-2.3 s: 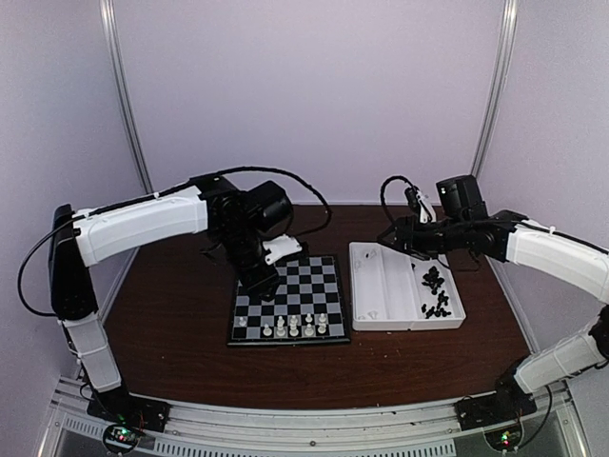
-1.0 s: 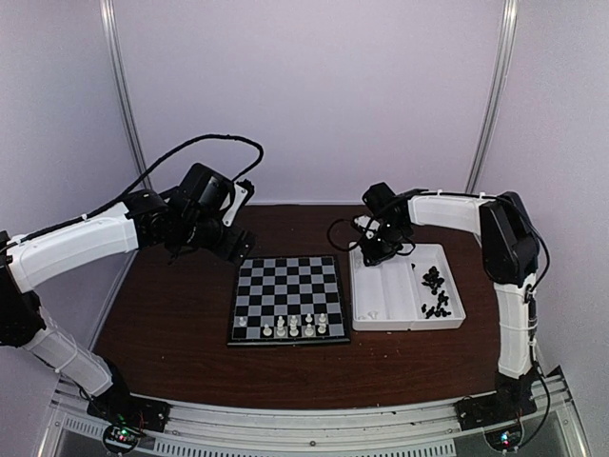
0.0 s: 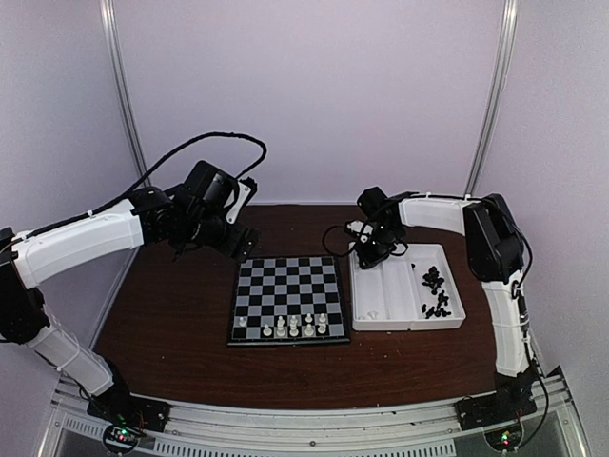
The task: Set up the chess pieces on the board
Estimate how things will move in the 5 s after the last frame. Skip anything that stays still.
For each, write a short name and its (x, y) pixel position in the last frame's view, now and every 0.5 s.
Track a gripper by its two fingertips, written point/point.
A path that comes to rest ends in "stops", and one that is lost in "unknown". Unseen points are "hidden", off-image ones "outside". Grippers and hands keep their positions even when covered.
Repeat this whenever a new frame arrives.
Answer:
left gripper: (242, 263)/(253, 248) (243, 263)/(254, 248) (244, 264)/(255, 248) (244, 264)/(255, 248) (244, 264)/(255, 248) (244, 264)/(255, 248) (247, 266)/(260, 251) (263, 276)/(281, 261) (276, 281)/(296, 266) (275, 283)/(294, 269) (273, 289)/(289, 277)
right gripper: (361, 268)/(366, 268) (365, 261)/(371, 260) (368, 255)/(375, 255) (362, 260)/(369, 259) (355, 268)/(361, 267) (357, 271)/(363, 270) (365, 270)/(370, 270) (364, 270)/(368, 270) (370, 283)/(373, 283) (384, 301)/(388, 301) (372, 291)/(376, 291)

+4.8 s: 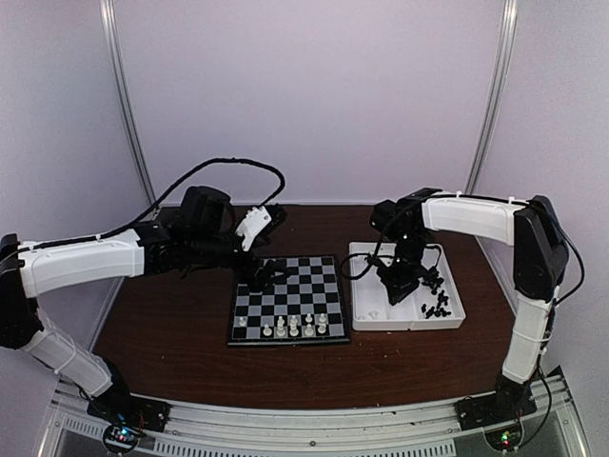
white chess rook: hidden (344, 268) hidden (344, 313) stops
left gripper: (273, 286)/(290, 272) (272, 295)/(288, 285) (256, 292)/(274, 279) stops
right gripper: (390, 305)/(394, 304) (345, 270)/(349, 272) (333, 301)/(337, 301) (339, 311)/(344, 310) (341, 309)/(347, 308) (341, 304)/(348, 304) (341, 299)/(349, 300) (339, 303)/(347, 303) (338, 307)/(345, 307) stops

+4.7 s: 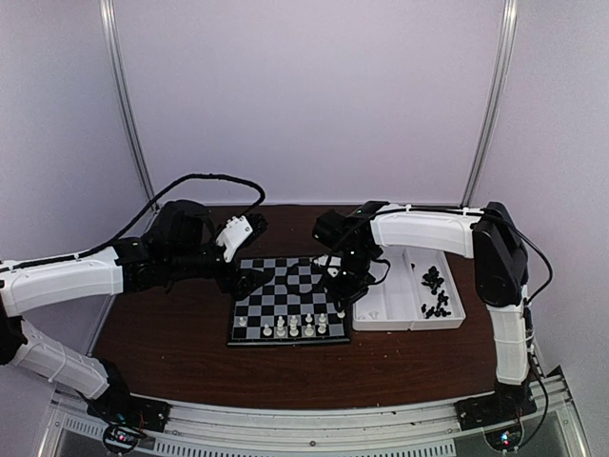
white chess rook: (341, 312) (341, 312) (341, 315) (338, 322) (336, 328) stops
left gripper: (252, 289)/(272, 276) (252, 289)/(272, 276) (252, 289)/(272, 276) (252, 289)/(272, 276) (252, 289)/(272, 276) (252, 289)/(272, 276) (252, 288)/(272, 275) (248, 278)/(267, 260) (245, 275)/(263, 254) stops
right gripper: (337, 310)/(344, 309) (338, 311)/(344, 311) (338, 314)/(344, 314) (335, 321)/(341, 320) (332, 326)/(339, 325) (333, 319)/(341, 319) (335, 309)/(345, 310) (356, 277)/(365, 278) (365, 262)/(373, 262) (361, 262)/(369, 262) (359, 260)/(367, 260)

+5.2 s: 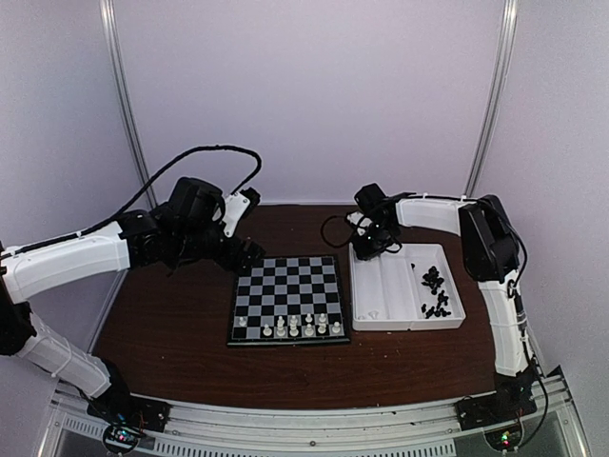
white chess pawn: hidden hidden (366, 259) (366, 259) (366, 259) hidden hidden (348, 255) hidden hidden (316, 288)
left gripper: (245, 273)/(264, 253) (246, 274)/(265, 254) (249, 276)/(268, 255) (244, 282)/(263, 261) (242, 281)/(261, 258) (242, 281)/(261, 258) (242, 281)/(261, 258) (238, 280)/(257, 257) (232, 279)/(251, 256) stops
right gripper: (359, 259)/(366, 260) (363, 256)/(370, 257) (367, 247)/(376, 249) (361, 252)/(370, 253) (359, 257)/(367, 256) (362, 260)/(367, 259) (358, 254)/(362, 255) (332, 259)/(335, 262) (313, 276)/(316, 279) (313, 284)/(317, 287) (312, 276)/(318, 281)

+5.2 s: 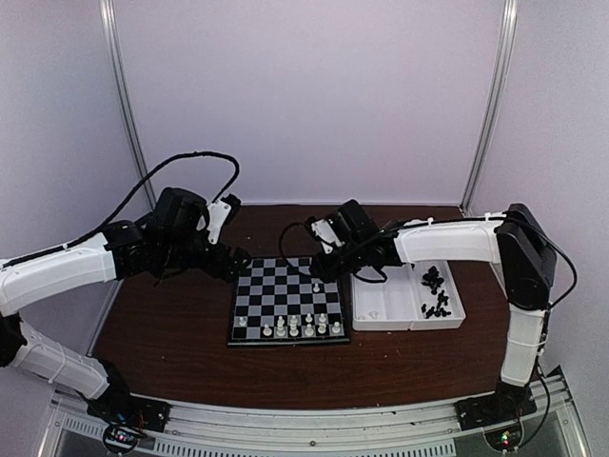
white chess pawn: (316, 288) (316, 288) (316, 288) (316, 288) (316, 288) (316, 288) (316, 288) (316, 288) (316, 288) (317, 288) (328, 295)
right gripper: (311, 273)/(319, 278) (313, 276)/(322, 280) (314, 284)/(322, 286) (312, 287)/(321, 288) (313, 288)/(321, 289) (314, 289)/(321, 290) (316, 288)/(322, 290) (316, 286)/(323, 289) (312, 286)/(320, 287) (315, 288)/(320, 288) (326, 294)/(331, 294)

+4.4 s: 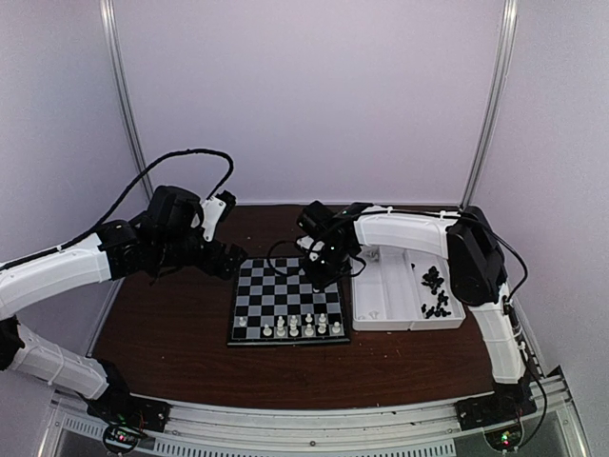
white chess pawn: (316, 288) (327, 294) (335, 301) (333, 311) (335, 317) stops
right gripper: (313, 288)/(319, 288) (325, 293)/(330, 293) (333, 300)/(338, 300) (331, 310)/(336, 310) (333, 316)/(338, 316) (335, 305)/(342, 305) (340, 286)/(348, 288) (369, 255)/(377, 257) (369, 253)/(376, 255) (368, 254)/(374, 255) (363, 260)/(370, 259)

